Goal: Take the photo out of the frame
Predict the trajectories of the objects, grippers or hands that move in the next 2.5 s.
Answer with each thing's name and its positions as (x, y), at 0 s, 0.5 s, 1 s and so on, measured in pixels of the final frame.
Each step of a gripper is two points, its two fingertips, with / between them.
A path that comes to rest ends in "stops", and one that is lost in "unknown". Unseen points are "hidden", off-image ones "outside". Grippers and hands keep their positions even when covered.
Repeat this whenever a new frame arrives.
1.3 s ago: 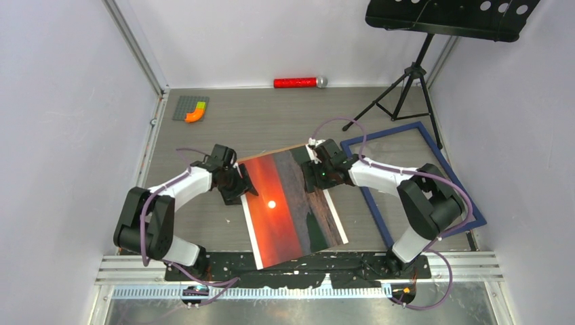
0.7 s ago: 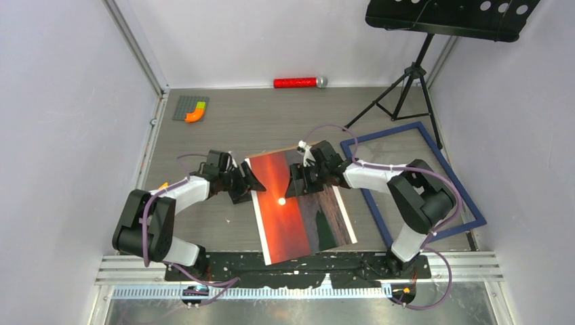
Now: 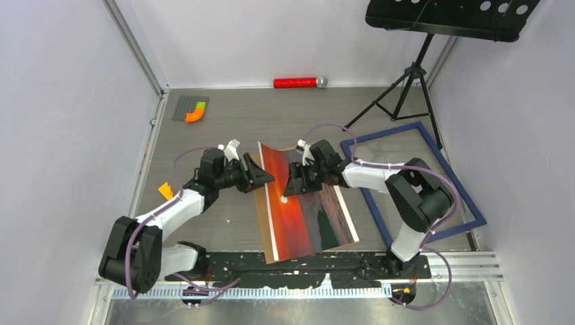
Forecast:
sunset photo print: (302, 201) (297, 198) (269, 183) (226, 167) (206, 164) (204, 176)
robot's left gripper: (267, 183)/(273, 178) (270, 185)/(271, 185) (229, 158)/(229, 158) (181, 164)/(181, 164) (156, 159)/(158, 156) (145, 166)/(162, 142)
robot's right gripper: (284, 196)/(298, 193) (284, 196)/(298, 193) (297, 174)/(316, 169) (321, 164)/(342, 163) (326, 164)/(348, 164) (334, 162)/(357, 163)

